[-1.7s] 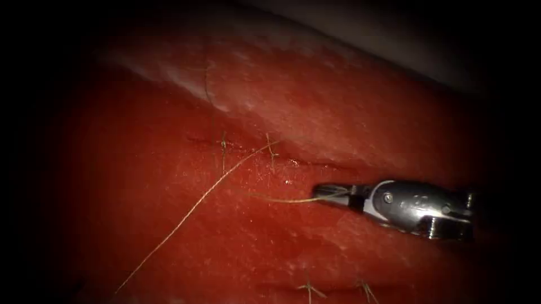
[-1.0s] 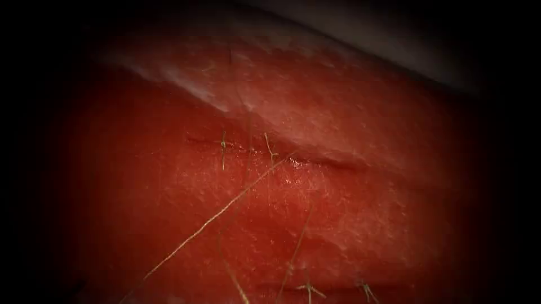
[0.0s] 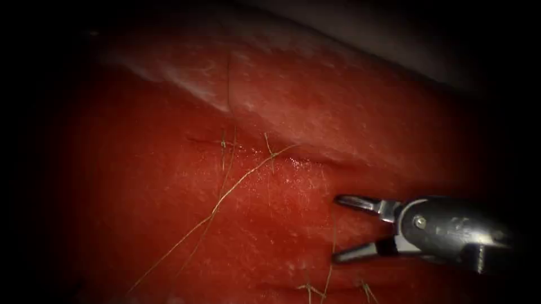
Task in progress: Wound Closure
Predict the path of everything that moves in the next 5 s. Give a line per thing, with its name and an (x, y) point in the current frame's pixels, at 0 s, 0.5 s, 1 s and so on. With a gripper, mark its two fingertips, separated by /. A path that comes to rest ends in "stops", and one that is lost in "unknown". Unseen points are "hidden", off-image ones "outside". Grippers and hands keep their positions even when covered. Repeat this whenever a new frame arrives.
thin yellow suture thread: (232, 187) (236, 194) (239, 201) (262, 182) (259, 177) (262, 177) (260, 177) (259, 177) (263, 177) (270, 177) (273, 177)
left gripper: (99, 30)/(99, 35) (101, 30)/(101, 35) (102, 31)/(102, 36) (103, 31)/(103, 37) (103, 32)/(103, 37) (104, 33)/(104, 38) (105, 33)/(105, 38) (106, 34)/(106, 39) (108, 35)/(108, 40) (110, 36)/(110, 42) (112, 38)/(112, 43)
right gripper: (335, 199)/(332, 258) (323, 199)/(322, 233) (311, 199)/(311, 207) (355, 301)/(355, 303) outside (326, 187)/(325, 243) (318, 214)/(318, 250) (310, 241)/(310, 257) (335, 207)/(330, 230) (381, 133)/(369, 181) (347, 121)/(340, 148)

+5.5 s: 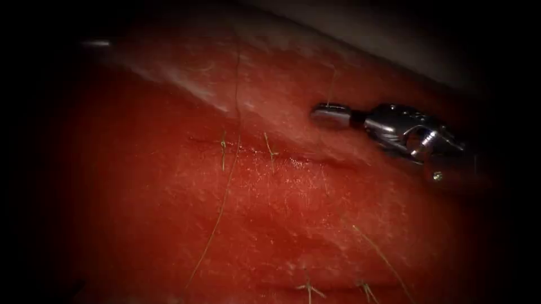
thin yellow suture thread: (275, 177) (275, 178) (275, 179) (273, 176) (271, 174) (270, 173) (270, 173) (270, 173) (270, 173) (266, 173) (258, 173)
curved suture needle: hidden hidden (128, 52) (125, 71) (121, 89) stops
left gripper: (113, 39)/(113, 45) (119, 44)/(118, 51) (128, 56)/(126, 65) (178, 90)/(171, 128) (228, 125)/(215, 190) (337, 211)/(318, 262) (392, 231)/(374, 273) (420, 253)/(401, 287) (435, 274)/(418, 301) (382, 241)/(380, 250) (342, 209)/(339, 218)
right gripper: (313, 109)/(311, 115) (324, 93)/(319, 106) (336, 77)/(322, 107) (353, 79)/(339, 109) (370, 81)/(355, 110) (372, 82)/(356, 112) (367, 83)/(351, 115) (364, 86)/(348, 118) (363, 86)/(347, 118) (363, 87)/(347, 122) (334, 103)/(333, 159)

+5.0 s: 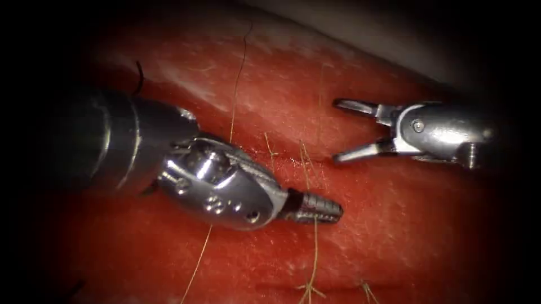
thin yellow suture thread: (258, 173) (254, 173) (254, 173) (247, 183) (238, 186) (241, 186) (241, 186) (220, 173) (220, 152) (224, 141) (237, 139)
left gripper: (342, 209)/(339, 218) (330, 194)/(327, 202) (328, 190)/(326, 199) (337, 176)/(325, 205) (331, 164)/(314, 209) (294, 178)/(275, 231) (290, 190)/(269, 260) (271, 160)/(269, 174) (241, 116)/(239, 127) (217, 83)/(217, 94) (228, 81)/(228, 91)
right gripper: (334, 103)/(333, 159) (295, 120)/(294, 162) (277, 149)/(277, 164) (290, 140)/(290, 149) (314, 139)/(314, 147) (335, 137)/(335, 144) (334, 137)/(334, 144) (330, 138)/(330, 145) (334, 157)/(334, 165) (376, 144)/(387, 203) (387, 105)/(391, 135)

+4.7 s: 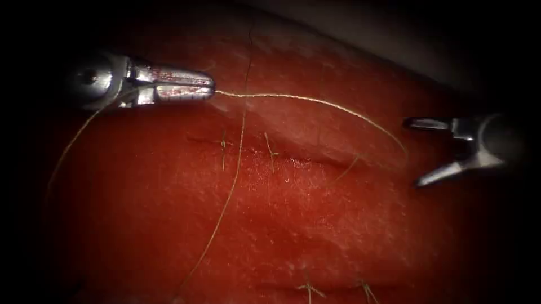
thin yellow suture thread: (228, 139) (243, 139) (266, 160) (260, 169) (264, 170) (275, 165) (275, 167) (275, 169) (275, 167) (277, 156) (287, 114)
left gripper: (215, 81)/(214, 91) (238, 81)/(237, 90) (290, 113)/(288, 122) (291, 136)/(289, 145) (299, 124)/(298, 134) (312, 89)/(310, 99) (313, 124)/(311, 132) (313, 158)/(313, 166) (313, 151)/(312, 159) (313, 137)/(311, 145) outside
right gripper: (404, 123)/(415, 185) (375, 92)/(375, 101) (311, 118)/(310, 128) (280, 120)/(282, 147) (268, 126)/(270, 168) (270, 136)/(269, 191) (300, 121)/(291, 166) (330, 105)/(313, 141) (323, 100)/(312, 120) (309, 107)/(306, 113) (304, 152)/(302, 158)

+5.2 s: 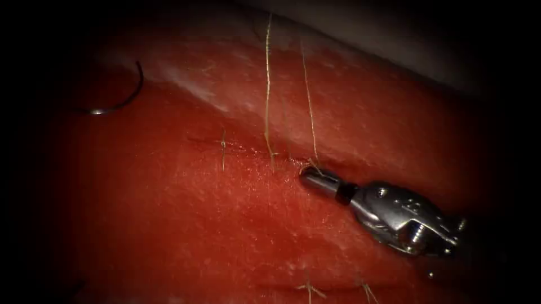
thin yellow suture thread: (292, 97) (313, 101) (315, 106) (315, 118) (232, 122) (220, 139) (223, 139) (227, 136) (232, 135) (237, 135) (239, 136)
left gripper: outside outside outside outside outside (298, 35)/(298, 41) (293, 99)/(291, 107) (286, 110)/(284, 117) (289, 104)/(288, 111) (296, 97)/(295, 104) (292, 101)/(290, 108)
right gripper: (303, 171)/(300, 177) (308, 195)/(305, 201) (305, 206)/(303, 212) (287, 225)/(280, 241) (347, 185)/(327, 236) (309, 101)/(307, 106) (294, 78)/(292, 83) (283, 69)/(282, 74) (289, 100)/(302, 120) (298, 140)/(330, 180) (295, 192)/(330, 228)

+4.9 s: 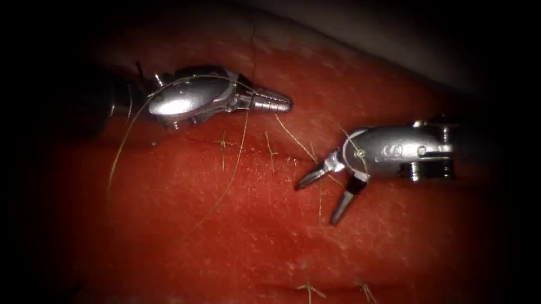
thin yellow suture thread: (239, 135) (237, 139) (230, 148) (232, 186) (227, 186) (223, 186) (219, 186) (218, 181) (219, 163) (233, 171) (237, 165)
left gripper: (292, 101)/(291, 108) (290, 102)/(288, 109) (278, 128)/(276, 136) (205, 302)/(198, 303) outside outside outside outside (250, 60)/(249, 73) (325, 58)/(324, 68) (325, 69)/(323, 77)
right gripper: (297, 187)/(331, 224) (288, 212)/(325, 247) (299, 213)/(303, 219) (309, 215)/(314, 222) (315, 194)/(319, 200) (322, 164)/(326, 170) (319, 156)/(323, 163) (334, 130)/(337, 164) (352, 120)/(349, 154) (282, 138)/(281, 144) (276, 144)/(275, 151)

